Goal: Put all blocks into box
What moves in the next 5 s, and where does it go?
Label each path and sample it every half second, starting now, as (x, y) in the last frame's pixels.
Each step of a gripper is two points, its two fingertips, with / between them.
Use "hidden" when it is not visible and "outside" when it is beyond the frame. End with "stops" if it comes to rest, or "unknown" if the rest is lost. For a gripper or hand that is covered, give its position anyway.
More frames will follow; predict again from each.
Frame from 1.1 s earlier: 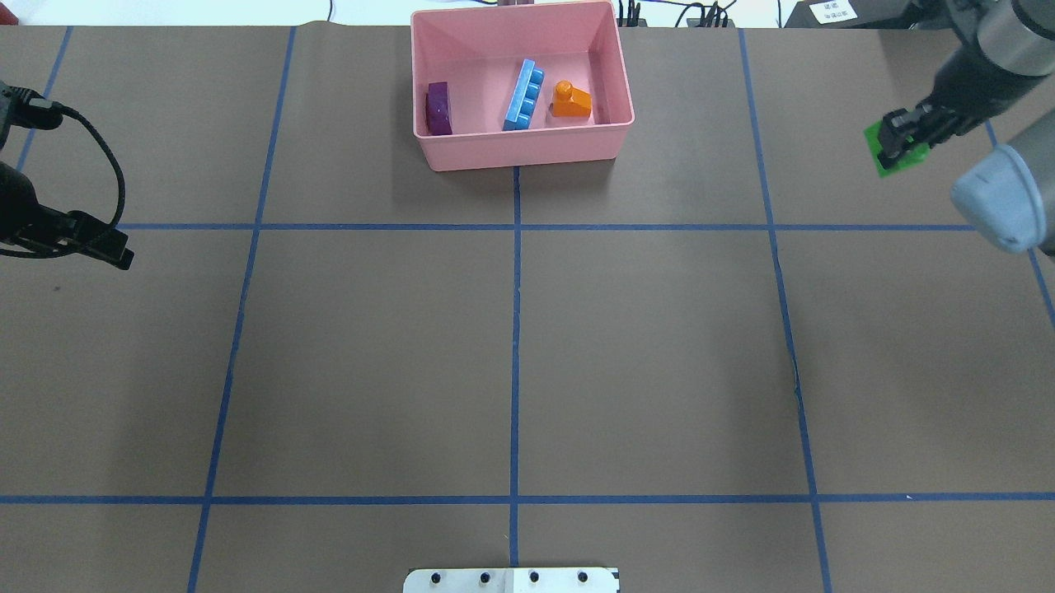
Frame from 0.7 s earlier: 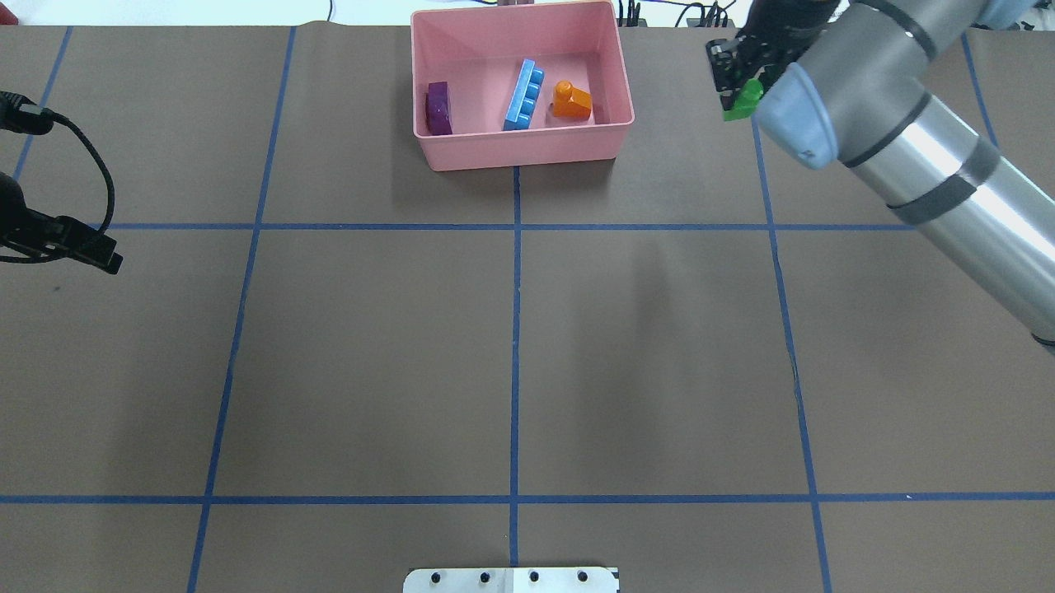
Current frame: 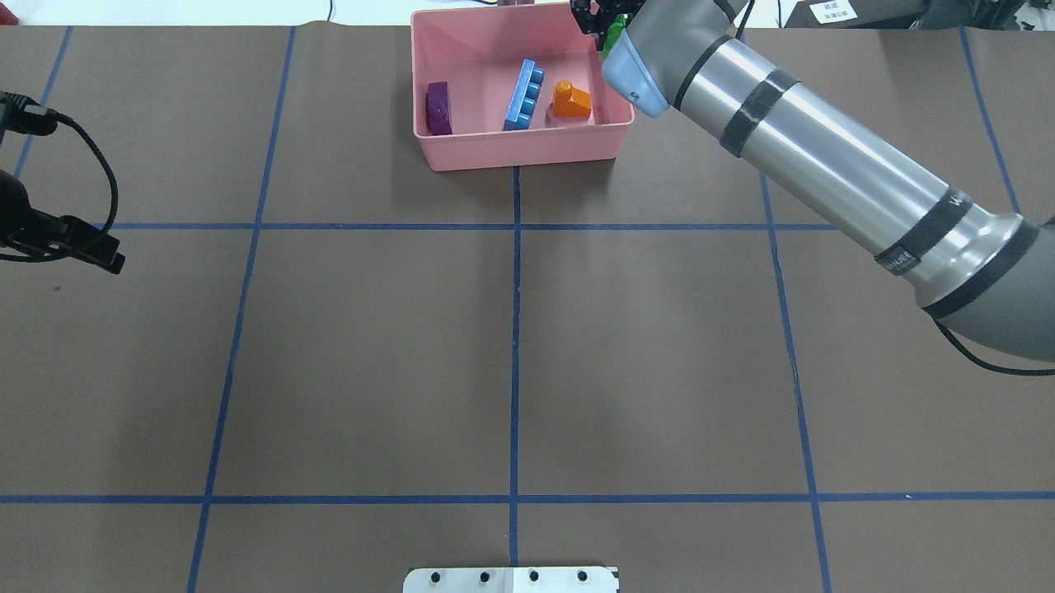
green block: (615, 35) (601, 67) (592, 88) stops
robot's left gripper: (47, 250)/(118, 264) (50, 248)/(121, 261) (45, 247)/(116, 262) outside/(38, 256) outside outside outside stops
robot's right gripper: (599, 46)/(622, 44) (588, 46)/(610, 45) (570, 39)/(624, 40) (610, 13)/(675, 11) (759, 27)/(824, 20) (953, 118)/(1017, 104) outside outside outside outside outside

